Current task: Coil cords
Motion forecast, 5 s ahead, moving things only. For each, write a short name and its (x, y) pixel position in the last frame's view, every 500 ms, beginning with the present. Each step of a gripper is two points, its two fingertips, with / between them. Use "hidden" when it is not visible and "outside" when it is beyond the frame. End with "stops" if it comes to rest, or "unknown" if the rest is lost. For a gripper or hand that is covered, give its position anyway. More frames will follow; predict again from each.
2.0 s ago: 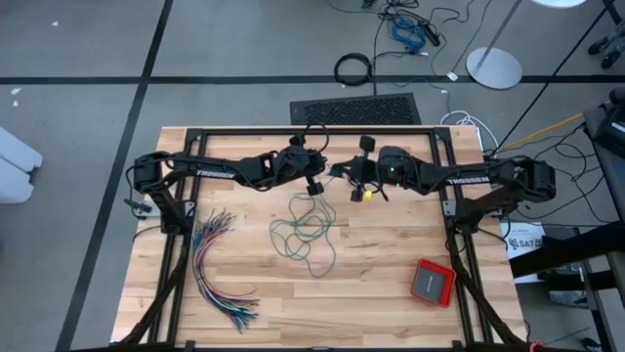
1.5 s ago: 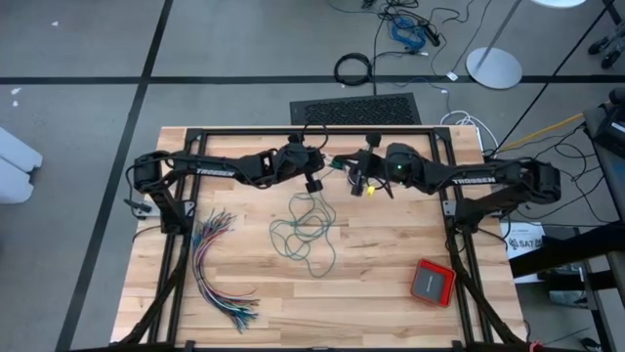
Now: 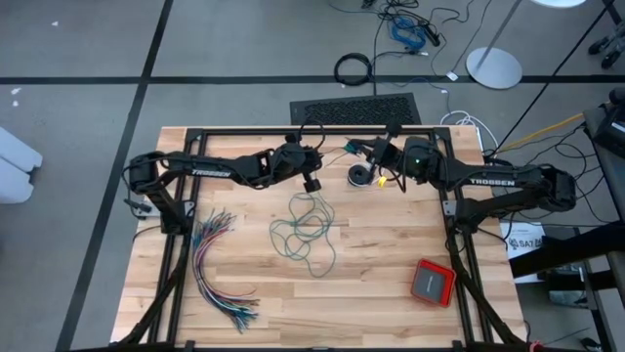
robot's left gripper: (322, 154)/(323, 155) (317, 158)/(318, 159) (317, 162)/(318, 164) (316, 159)/(319, 168) (317, 163)/(320, 171) (320, 165)/(324, 172) (319, 163)/(324, 170) (321, 166)/(323, 168) (323, 158)/(324, 158) (316, 147)/(316, 147) (330, 160)/(330, 160)
robot's right gripper: (352, 141)/(352, 141) (353, 140)/(353, 140) (353, 140)/(353, 140) (353, 141)/(353, 141) (353, 140)/(353, 140) (352, 139)/(352, 139) (352, 140)/(352, 140) (352, 141)/(352, 141) (341, 146)/(341, 146) (339, 149)/(339, 149) (334, 147)/(334, 147)

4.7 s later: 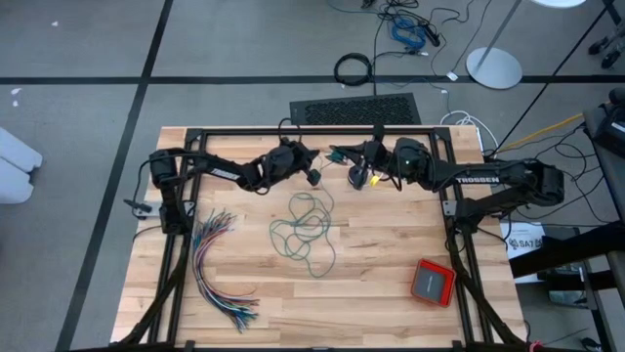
robot's left gripper: (318, 150)/(318, 150) (335, 160)/(335, 160) (337, 163)/(337, 163) (338, 168)/(338, 168) (335, 171)/(335, 171) (336, 176)/(336, 176) (335, 176)/(335, 176) (337, 172)/(337, 172) (330, 168)/(330, 168) (322, 166)/(322, 167) (321, 164)/(322, 167)
robot's right gripper: (339, 148)/(339, 148) (331, 145)/(331, 145) (326, 143)/(326, 143) (325, 147)/(325, 147) (328, 146)/(328, 146) (326, 148)/(326, 148) (326, 151)/(326, 151) (329, 152)/(329, 152) (330, 155)/(330, 155) (329, 159)/(329, 159) (328, 170)/(328, 170)

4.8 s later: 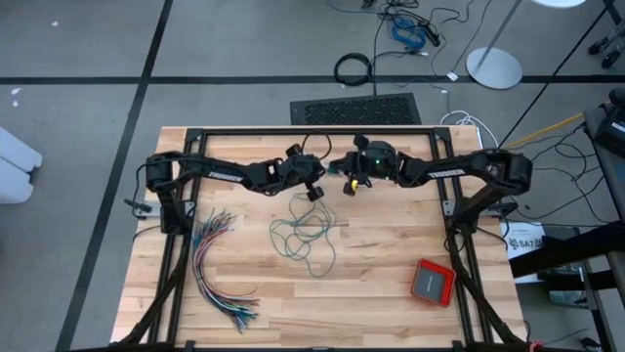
robot's left gripper: (320, 165)/(322, 167) (321, 165)/(322, 167) (317, 166)/(318, 169) (312, 161)/(313, 164) (301, 169)/(303, 172) (299, 177)/(300, 180) (297, 180)/(299, 182) (295, 181)/(297, 184) (296, 181)/(297, 183) (296, 182)/(296, 182) (316, 178)/(316, 178)
robot's right gripper: (330, 163)/(330, 163) (327, 170)/(327, 170) (326, 160)/(326, 160) (325, 153)/(325, 153) (319, 161)/(319, 161) (319, 162)/(319, 162) stops

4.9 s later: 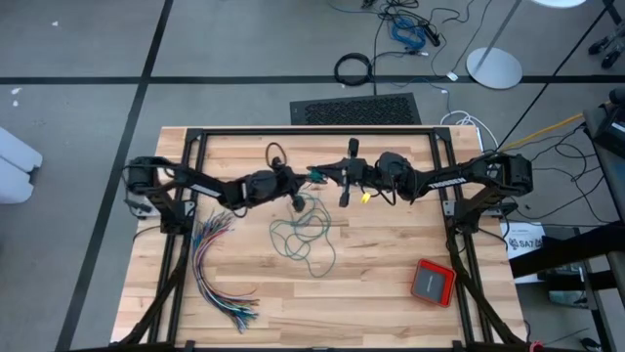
robot's left gripper: (310, 176)/(310, 176) (330, 185)/(330, 185) (336, 185)/(336, 185) (322, 175)/(322, 175) (306, 173)/(306, 173) (311, 170)/(312, 172) (309, 169)/(312, 175) (304, 177)/(307, 182) (297, 174)/(300, 180) (292, 180)/(294, 186) (286, 180)/(288, 186)

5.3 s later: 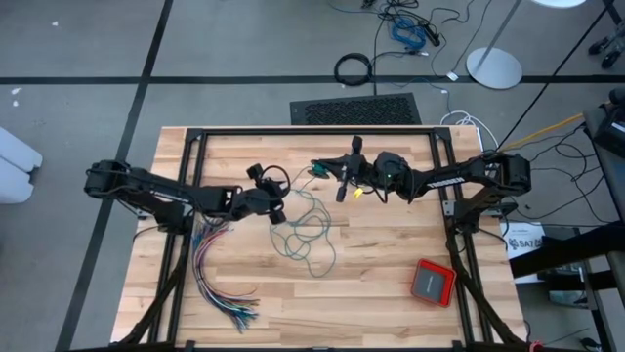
robot's left gripper: (286, 182)/(289, 188) (281, 181)/(284, 187) (281, 181)/(283, 185) (293, 180)/(293, 180) (314, 179)/(314, 179) (328, 177)/(328, 177) (333, 175)/(333, 175) (331, 180)/(331, 180) (325, 178)/(325, 178) (311, 176)/(311, 176) (312, 169)/(312, 171)
robot's right gripper: (319, 160)/(319, 160) (319, 160)/(319, 160) (319, 160)/(319, 160) (319, 159)/(319, 159) (320, 158)/(320, 158) (323, 151)/(323, 151) (320, 152)/(320, 152) (319, 157)/(319, 157) (321, 163)/(321, 163) (318, 167)/(318, 167) (319, 173)/(319, 173)

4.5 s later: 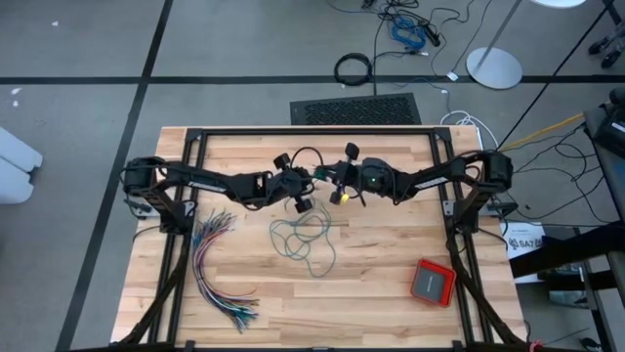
robot's left gripper: (310, 175)/(310, 175) (312, 169)/(313, 171) (310, 168)/(312, 174) (301, 162)/(303, 172) (289, 165)/(292, 175) (287, 173)/(291, 182) (288, 177)/(292, 185) (288, 178)/(291, 184) (292, 176)/(292, 176) (313, 169)/(313, 169) (332, 164)/(332, 164)
robot's right gripper: (318, 168)/(318, 168) (319, 173)/(319, 173) (320, 171)/(320, 171) (323, 164)/(323, 164) (325, 157)/(325, 157) (325, 156)/(325, 156) (325, 155)/(325, 155) (325, 155)/(325, 155) (325, 155)/(325, 155) (325, 153)/(325, 153) (326, 138)/(326, 138)

